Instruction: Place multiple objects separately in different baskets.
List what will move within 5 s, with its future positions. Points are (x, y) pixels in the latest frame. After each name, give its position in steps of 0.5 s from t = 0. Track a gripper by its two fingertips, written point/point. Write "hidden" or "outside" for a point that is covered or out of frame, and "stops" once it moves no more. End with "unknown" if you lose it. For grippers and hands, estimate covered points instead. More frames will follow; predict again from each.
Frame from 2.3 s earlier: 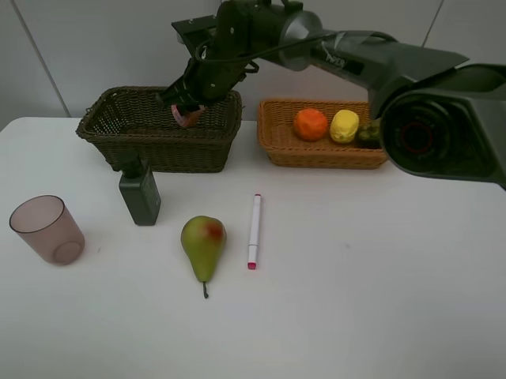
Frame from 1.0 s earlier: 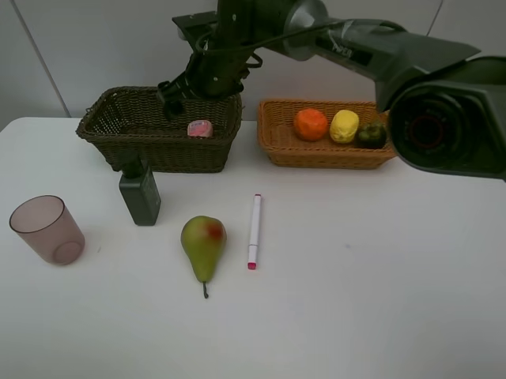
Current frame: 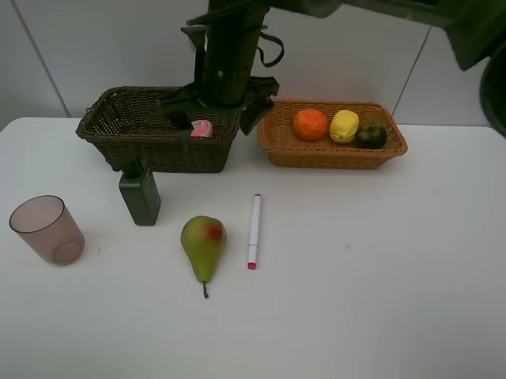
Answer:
green and red pear: (203, 247) (203, 247) (203, 247) (203, 247) (203, 247) (204, 248) (213, 231) (229, 200) (245, 169) (270, 123) (296, 84)
right gripper: (185, 144)/(245, 134) (180, 210)/(242, 188) (173, 235)/(235, 212) (175, 249)/(235, 227) (174, 256)/(233, 235) (178, 257)/(230, 239) (191, 241)/(237, 223) (207, 212)/(250, 191) (223, 182)/(263, 159) (255, 137)/(285, 116) (287, 99)/(307, 81)

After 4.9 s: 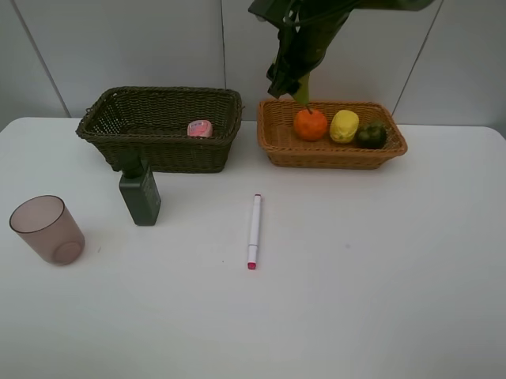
green and red pear: (295, 80) (302, 103) (305, 120) (303, 124) (298, 128) (288, 133) stops
right gripper: (286, 96)/(306, 77) (291, 119)/(311, 100) (294, 133)/(315, 114) (292, 134)/(318, 113) (289, 133)/(323, 106) (286, 126)/(327, 96) (260, 150)/(311, 128) (229, 186)/(287, 171) (223, 218)/(280, 204) (222, 231)/(276, 217) (221, 232)/(274, 219)

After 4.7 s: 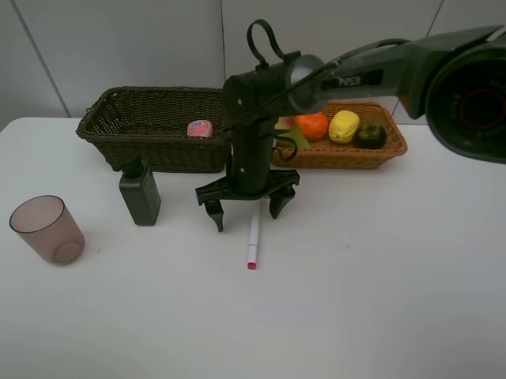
white marker with pink ends: (255, 231) (254, 231) (254, 231) (254, 231) (256, 231) (259, 230) (269, 205) (261, 143) (233, 119) (202, 108) (171, 96)
right gripper: (221, 232)/(274, 219) (221, 231)/(272, 219) (226, 226)/(264, 218) (232, 225)/(264, 217) (241, 225)/(262, 219) (247, 224)/(260, 220) (255, 202)/(267, 196) (245, 138)/(256, 131) (219, 116)/(230, 108) (192, 106)/(202, 100) (165, 97)/(174, 91)

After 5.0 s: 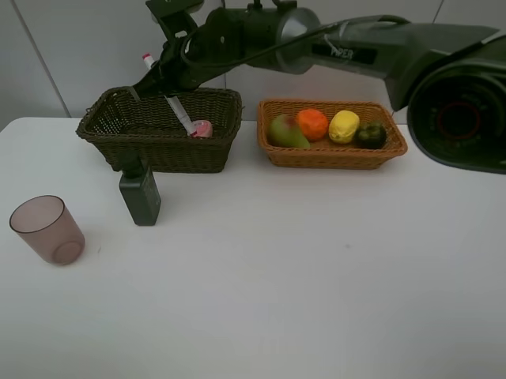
white marker with pink ends: (171, 96) (177, 101) (177, 118) hidden hidden hidden hidden hidden hidden hidden hidden
right gripper: (165, 97)/(174, 91) (171, 105)/(180, 97) (170, 111)/(188, 99) (166, 119)/(200, 98) (164, 120)/(207, 92) (170, 103)/(217, 75) (195, 109)/(245, 80) (243, 153)/(289, 123) (300, 205)/(343, 169) (382, 264)/(422, 192) (454, 253)/(504, 183)

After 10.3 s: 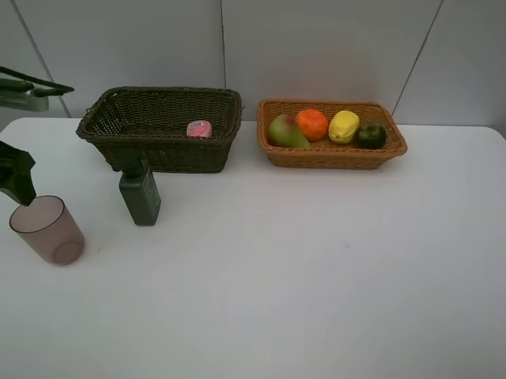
translucent pink cup: (48, 230) (48, 230) (48, 230) (45, 225) (39, 199) (38, 128) (59, 71) (93, 83) (115, 107) (117, 109) (128, 111)
left gripper: (29, 205)/(0, 198) (42, 218)/(1, 211) (46, 231)/(3, 224) (29, 226)/(22, 225) (22, 199)/(16, 198) (19, 127)/(13, 127) (40, 72)/(34, 72) (79, 83)/(74, 83) (103, 103)/(97, 103) (103, 104)/(97, 103) (110, 106)/(89, 104)

